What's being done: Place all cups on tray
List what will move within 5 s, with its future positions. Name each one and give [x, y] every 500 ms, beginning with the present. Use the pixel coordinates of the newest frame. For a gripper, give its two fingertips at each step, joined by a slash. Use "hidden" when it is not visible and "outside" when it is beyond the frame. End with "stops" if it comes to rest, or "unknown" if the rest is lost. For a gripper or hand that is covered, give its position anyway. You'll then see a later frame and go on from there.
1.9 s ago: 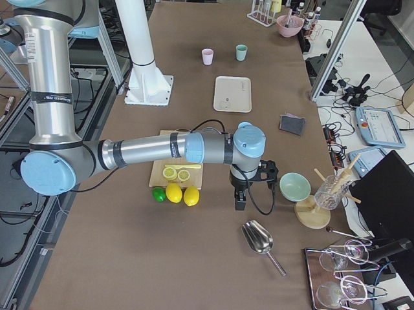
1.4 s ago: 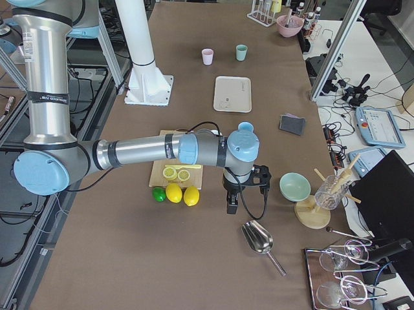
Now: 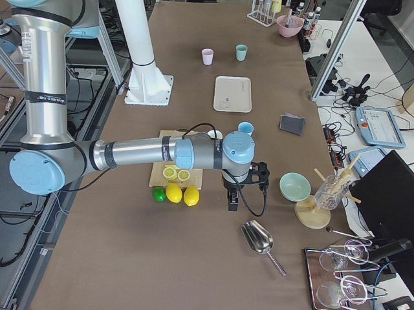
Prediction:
cream cup: [214, 140] [214, 140] [214, 140] [214, 140] [214, 140] [214, 140] [214, 140] [214, 140] [216, 133] [219, 125] [225, 104]
robot's left gripper: outside outside outside [240, 8]/[239, 11] [238, 13]/[237, 16] [239, 13]/[238, 16] [239, 12]/[238, 15] [239, 12]/[238, 15] [239, 12]/[239, 16] [240, 12]/[239, 16] [236, 17]/[236, 20]
robot's right gripper: [231, 183]/[232, 206] [232, 180]/[232, 203] [226, 184]/[229, 206] [229, 177]/[230, 199] [238, 149]/[238, 167] [227, 128]/[226, 144] [218, 131]/[217, 145] [217, 138]/[217, 151] [217, 141]/[217, 144] [221, 129]/[221, 130] [227, 102]/[227, 103]

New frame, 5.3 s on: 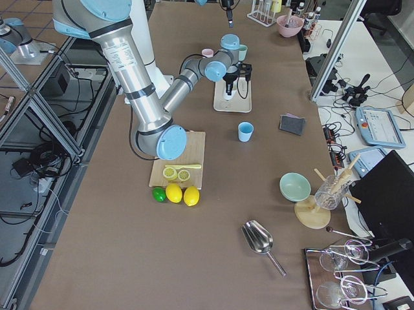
cream cup: [229, 91] [228, 94] [226, 97] [225, 99] [225, 99] [225, 99] [225, 99] [225, 99] hidden hidden hidden
pink cup: [208, 57] [208, 57] [208, 57] [208, 57] [208, 57] [208, 57] [208, 57] [207, 56] [214, 61] [221, 67] [226, 72]
robot's left gripper: [230, 23]/[230, 27] [220, 26]/[220, 31] [216, 33]/[216, 39] [215, 34]/[215, 40] [213, 37]/[212, 43] [211, 44]/[211, 51] [208, 50]/[208, 55] [207, 52]/[207, 52] [221, 57]/[221, 57] [225, 62]/[225, 63] [224, 71]/[224, 71]
robot's right gripper: [230, 94]/[229, 94] [232, 90]/[232, 91] [230, 94]/[230, 95] [227, 100]/[227, 101] [230, 93]/[230, 99] [237, 83]/[236, 95] [243, 83]/[242, 96] [249, 92]/[249, 106] [255, 113]/[257, 126] [257, 127]/[259, 140] [255, 130]/[257, 143]

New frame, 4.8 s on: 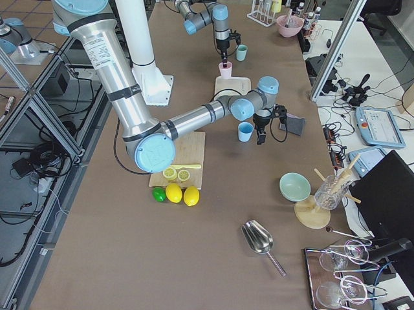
blue cup: [245, 132] [245, 132] [245, 132] [246, 128] [249, 116] [251, 104] [248, 98] [241, 96] stops
pink cup: [225, 70] [227, 74] [228, 78] [229, 80] hidden hidden hidden [229, 80] stops
robot's left gripper: [225, 66]/[225, 66] [225, 74]/[225, 74] [227, 75]/[227, 75] [228, 69]/[228, 76] [232, 60]/[233, 68] [245, 43]/[243, 51] [253, 33]/[250, 41] [254, 35]/[251, 42] [249, 37]/[246, 44] [244, 41]/[241, 48] [242, 48]/[241, 50]
robot's right gripper: [256, 129]/[259, 143] [253, 129]/[255, 143] [246, 127]/[247, 140] [241, 132]/[243, 143] [244, 132]/[244, 133] [250, 113]/[250, 113] [250, 97]/[250, 97] [240, 99]/[240, 99] [239, 98]/[239, 101] [248, 87]/[247, 98] [255, 82]/[254, 94]

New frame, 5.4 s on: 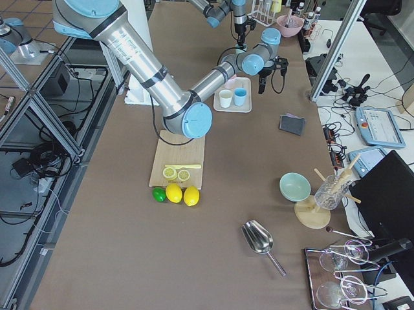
green cup: [241, 52] [242, 52] [243, 61] [243, 70] [243, 79] stops
robot's left gripper: [242, 49]/[242, 49] [243, 49]/[243, 49] [242, 70]/[242, 71] [242, 75]/[242, 75] [245, 71]/[245, 74] [255, 44]/[255, 51] [255, 21]/[254, 27] [250, 11]/[249, 18] outside outside outside
robot's right gripper: [261, 80]/[260, 93] [261, 87]/[261, 101] [259, 105]/[261, 120] [258, 115]/[260, 130] [258, 119]/[260, 134] [254, 129]/[257, 145] [246, 157]/[249, 175] [233, 183]/[237, 204] [228, 196]/[230, 218] [226, 203]/[227, 226] [228, 197]/[229, 220]

